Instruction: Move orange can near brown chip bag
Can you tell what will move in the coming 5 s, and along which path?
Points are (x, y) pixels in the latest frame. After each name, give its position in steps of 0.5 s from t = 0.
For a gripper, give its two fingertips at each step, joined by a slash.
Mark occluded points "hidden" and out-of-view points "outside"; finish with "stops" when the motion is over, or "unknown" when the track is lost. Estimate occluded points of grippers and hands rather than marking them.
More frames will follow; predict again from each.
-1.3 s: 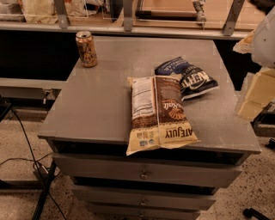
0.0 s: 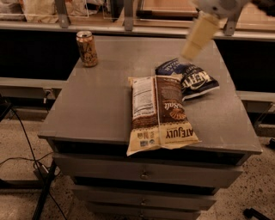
robot gripper: (183, 61)/(191, 2) (172, 47)/(179, 1) (155, 49)/(165, 2) (128, 49)/(143, 4) (104, 42)/(126, 3) (89, 27)/(109, 1) (79, 16)/(97, 0) (77, 19)/(95, 1) (77, 29)/(94, 10) (76, 42)/(91, 22) (71, 53)/(83, 35)

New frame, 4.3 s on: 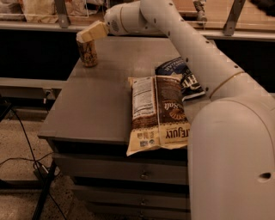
orange can: (87, 49) (87, 49) (86, 50) (84, 50) (81, 47) (93, 39) (104, 31) (112, 52) (117, 62) (116, 67) (113, 69)
robot gripper: (78, 38)/(94, 18) (73, 49)/(86, 31) (72, 50)/(81, 36) (72, 46)/(79, 36) (72, 43)/(78, 33) (84, 34)/(89, 24) (96, 25)/(101, 15) (106, 47)/(109, 36) (111, 58)/(114, 46) (111, 66)/(115, 51) (113, 69)/(121, 46)

